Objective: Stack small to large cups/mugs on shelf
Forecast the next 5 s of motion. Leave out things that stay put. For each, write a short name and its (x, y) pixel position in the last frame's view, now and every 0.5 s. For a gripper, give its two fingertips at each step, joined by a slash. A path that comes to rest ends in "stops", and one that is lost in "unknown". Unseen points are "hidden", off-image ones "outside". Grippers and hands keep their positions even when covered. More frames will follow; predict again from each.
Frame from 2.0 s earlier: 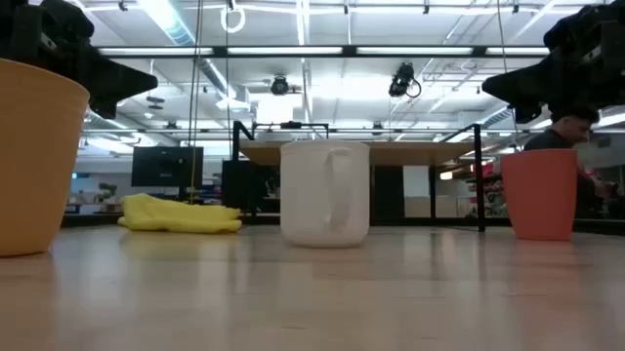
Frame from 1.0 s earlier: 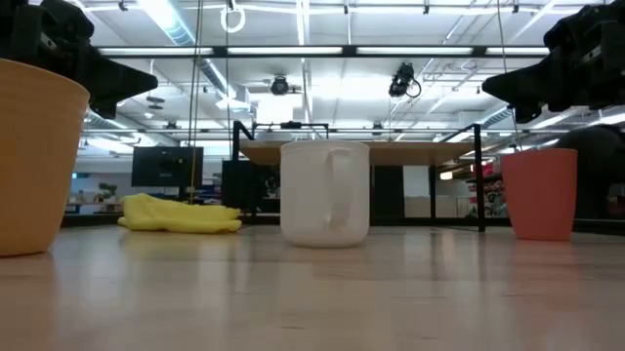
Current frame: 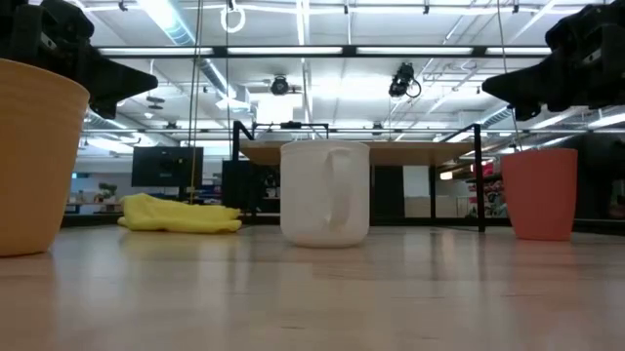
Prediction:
robot's left gripper: (157, 84)/(156, 83) (157, 84)/(156, 83) (157, 84)/(156, 83) (157, 84)/(156, 83) (157, 85)/(156, 84) (157, 87)/(156, 86) (157, 88)/(156, 86) (157, 89)/(156, 88) (156, 89)/(156, 88) (156, 89)/(155, 88) (140, 44)/(138, 41)
robot's right gripper: (486, 86)/(483, 89) (486, 85)/(483, 88) (490, 40)/(486, 47) outside outside outside/(486, 6) (480, 13)/(474, 22) (467, 50)/(462, 58) (464, 60)/(459, 69) (458, 64)/(455, 72) (458, 64)/(455, 72)

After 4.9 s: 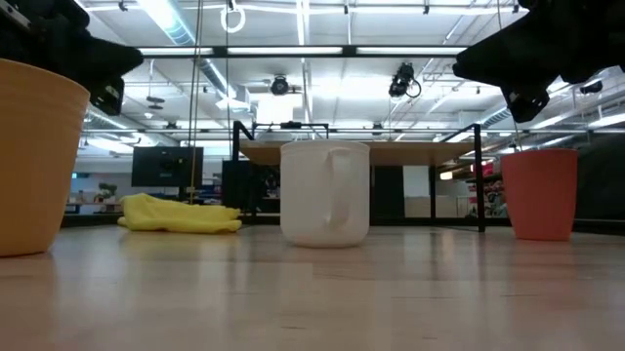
white mug: (325, 193) (325, 193) (325, 193) (325, 193) (325, 193) (325, 193) (320, 193) (302, 193) stops
robot's left gripper: (143, 58)/(140, 56) outside outside outside (248, 80)/(247, 79) (262, 131)/(262, 131) (269, 129)/(270, 128) (266, 144)/(268, 142) (270, 142)/(272, 140) (232, 97)/(233, 96) (232, 106)/(232, 101)
robot's right gripper: (458, 64)/(455, 72) (458, 64)/(455, 72) (458, 64)/(455, 73) (459, 66)/(456, 75) (459, 68)/(456, 76) (456, 112)/(454, 118) (395, 129)/(396, 133) (368, 168)/(369, 171) (364, 161)/(365, 164) (366, 160)/(367, 162) (369, 158)/(370, 161)

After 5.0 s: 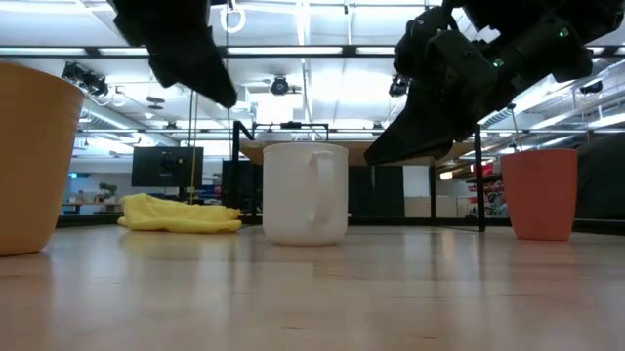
white mug: (306, 193) (306, 193) (306, 193) (306, 193) (306, 193) (306, 193) (306, 193) (288, 193) (294, 193) stops
robot's left gripper: (232, 106)/(232, 101) (245, 106)/(247, 103) (256, 122)/(259, 118) (275, 137)/(278, 133) (276, 147)/(280, 143) (274, 157)/(278, 153) (278, 159)/(282, 154) (275, 178)/(280, 174) (289, 148)/(292, 145) (280, 155)/(284, 151) (280, 157)/(284, 152)
robot's right gripper: (369, 158)/(370, 161) (371, 161)/(371, 164) (374, 165)/(375, 168) (376, 168)/(377, 171) stops

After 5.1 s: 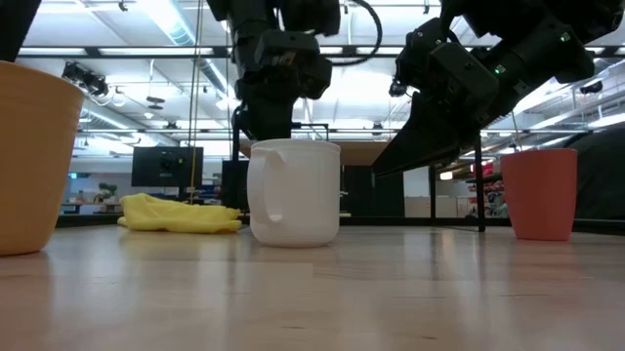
white mug: (294, 193) (291, 193) (292, 193) (291, 193) (303, 154) (318, 107) (323, 90) (319, 89) (314, 91) (307, 94) (297, 101)
robot's left gripper: (278, 164)/(283, 160) (275, 175)/(279, 171) (284, 165)/(286, 164) (284, 164)/(285, 163) (281, 156)/(281, 156) (305, 88)/(305, 88) (309, 80)/(309, 80) (303, 74)/(303, 74) (299, 76)/(299, 76) (289, 83)/(289, 83) (281, 89)/(281, 89)
robot's right gripper: (377, 169)/(377, 172) (378, 171)/(379, 174) (378, 171)/(379, 174) (378, 171)/(379, 174) (378, 172)/(379, 174) (390, 181)/(390, 184) (411, 189)/(410, 191) (403, 107)/(406, 109) (449, 95)/(454, 95) (477, 123)/(478, 122) (473, 146)/(474, 146)

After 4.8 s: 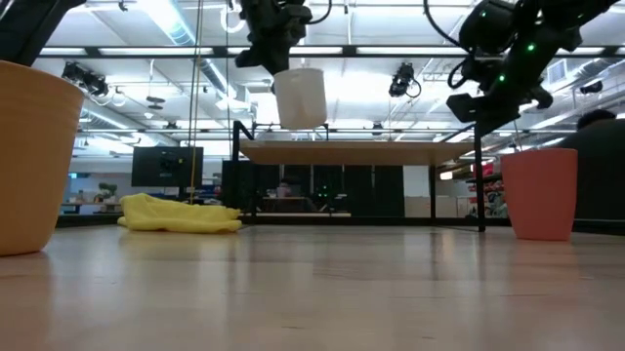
white mug: (300, 98) (294, 105) (287, 110) (280, 115) (275, 119) (276, 119) stops
wooden shelf with black frame: (357, 166) (348, 166) (344, 165) stops
robot's left gripper: (285, 86)/(285, 86) (278, 91)/(278, 91) (271, 95)/(271, 95) (259, 99)/(259, 99) (259, 106)/(259, 106) (261, 106)/(265, 105) (259, 103)/(263, 101) (280, 64)/(285, 59) (310, 32)/(314, 26) (307, 21)/(309, 15) (270, 32)/(272, 29)
robot's right gripper: (477, 137)/(477, 137) (462, 153)/(463, 152) (452, 151)/(452, 151) (453, 151)/(453, 151) (453, 151)/(454, 151) (453, 151)/(454, 151) (454, 152)/(455, 152) (468, 145)/(470, 145) (490, 134)/(492, 134) (519, 146)/(520, 146) (528, 143)/(529, 143)

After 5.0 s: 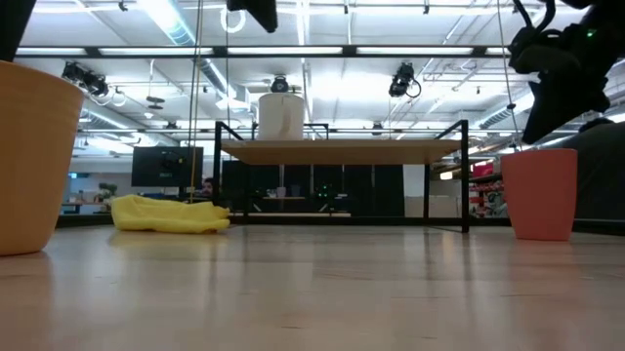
red plastic cup: (540, 194) (540, 194) (540, 194) (540, 194) (540, 194) (540, 194) (540, 194) (541, 194) (535, 186) (516, 165) (498, 144)
robot's left gripper: (270, 32)/(272, 29) (228, 68)/(229, 68) (184, 78)/(185, 78) (167, 89)/(167, 88) (175, 86)/(176, 86) stops
robot's right gripper: (528, 143)/(529, 143) (524, 131)/(525, 132) (524, 93)/(525, 95) (539, 112)/(543, 115) (547, 126)/(551, 128) (540, 140)/(544, 140) (549, 154)/(554, 155) (554, 166)/(559, 166) (552, 166)/(556, 167) (553, 166)/(554, 166) (528, 138)/(528, 138)

